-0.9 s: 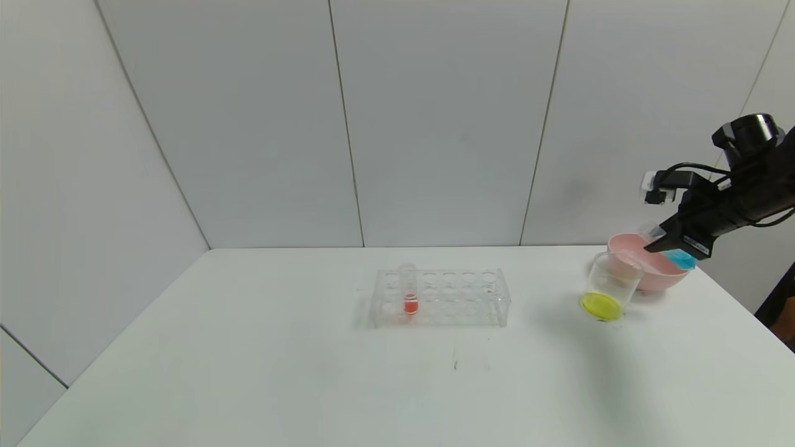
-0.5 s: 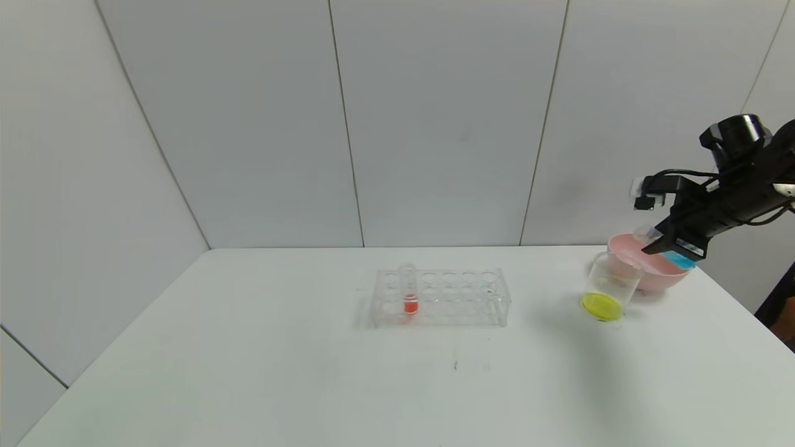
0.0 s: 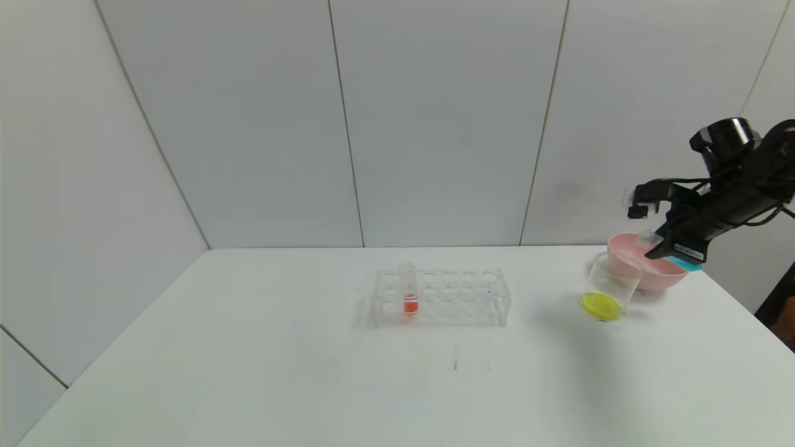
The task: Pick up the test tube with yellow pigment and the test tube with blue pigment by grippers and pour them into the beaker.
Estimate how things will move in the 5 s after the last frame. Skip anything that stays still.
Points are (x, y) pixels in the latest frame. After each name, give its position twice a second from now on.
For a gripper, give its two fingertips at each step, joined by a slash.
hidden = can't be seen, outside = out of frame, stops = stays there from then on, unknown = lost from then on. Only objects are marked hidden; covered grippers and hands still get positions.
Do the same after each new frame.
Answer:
clear test tube: (671, 253) (664, 253) (668, 257) (669, 254) (670, 252) (674, 250) (678, 246) (683, 242) (678, 237) (670, 229) (648, 201)
robot's right gripper: (648, 255)/(650, 243) (641, 256)/(643, 244) (646, 260)/(648, 248) (647, 260)/(648, 248) (648, 259)/(649, 246) (649, 258)/(649, 245) (654, 255)/(654, 242) (664, 251)/(663, 237) (669, 247)/(667, 233) (646, 239)/(647, 225) (609, 203)/(616, 193)

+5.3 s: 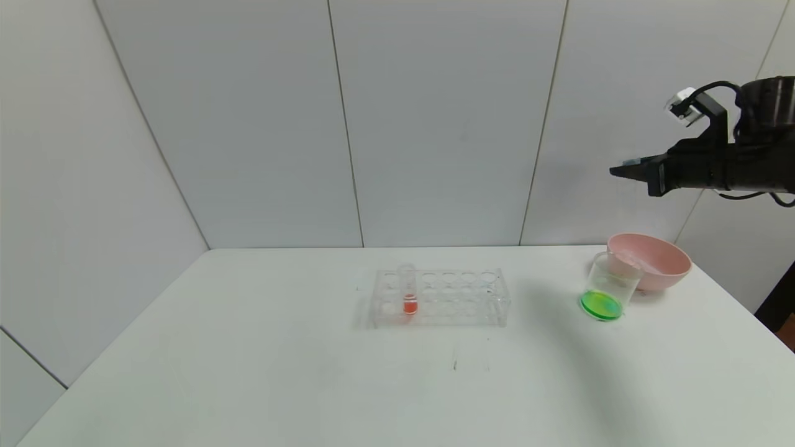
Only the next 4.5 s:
clear test tube: (632, 183) (650, 194) (650, 217) (645, 239) (642, 256) stops
robot's right gripper: (612, 174)/(621, 169) (642, 182)/(652, 181) (642, 204)/(652, 202) (629, 214)/(638, 213) (615, 214)/(634, 212) (613, 204)/(642, 201) (589, 172)/(628, 172) (654, 140)/(707, 141) outside outside

